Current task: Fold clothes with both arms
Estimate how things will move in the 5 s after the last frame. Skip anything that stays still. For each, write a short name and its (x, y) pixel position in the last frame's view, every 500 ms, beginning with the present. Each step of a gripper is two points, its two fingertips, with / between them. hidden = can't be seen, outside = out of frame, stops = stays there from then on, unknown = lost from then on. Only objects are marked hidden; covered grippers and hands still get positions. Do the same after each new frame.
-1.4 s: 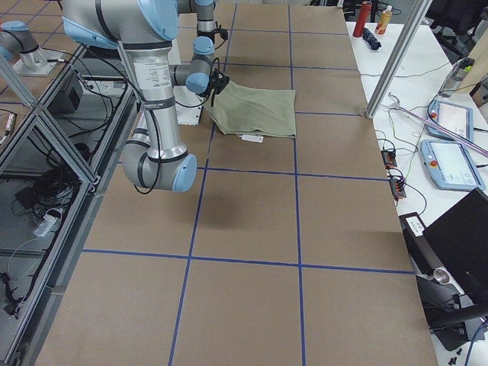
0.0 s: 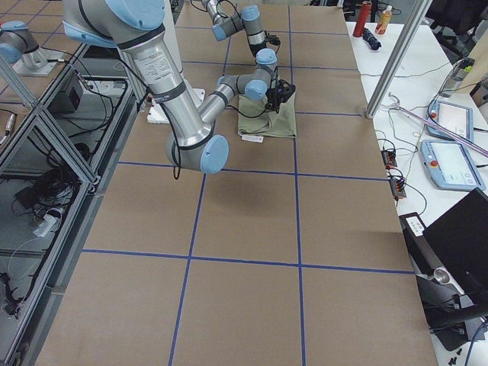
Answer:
robot's left gripper: (267, 80)/(267, 80) (282, 81)/(283, 81) (294, 76)/(300, 79) (296, 69)/(303, 75) (304, 44)/(308, 50) (304, 7)/(301, 16) outside outside outside/(275, 0) stops
robot's right gripper: (278, 112)/(278, 112) (284, 114)/(283, 114) (290, 113)/(285, 120) (302, 111)/(292, 125) (318, 128)/(313, 143) (328, 167)/(331, 186) (303, 211)/(311, 235) (291, 223)/(299, 247) (280, 221)/(282, 247) (262, 224)/(261, 250) (264, 225)/(263, 252)

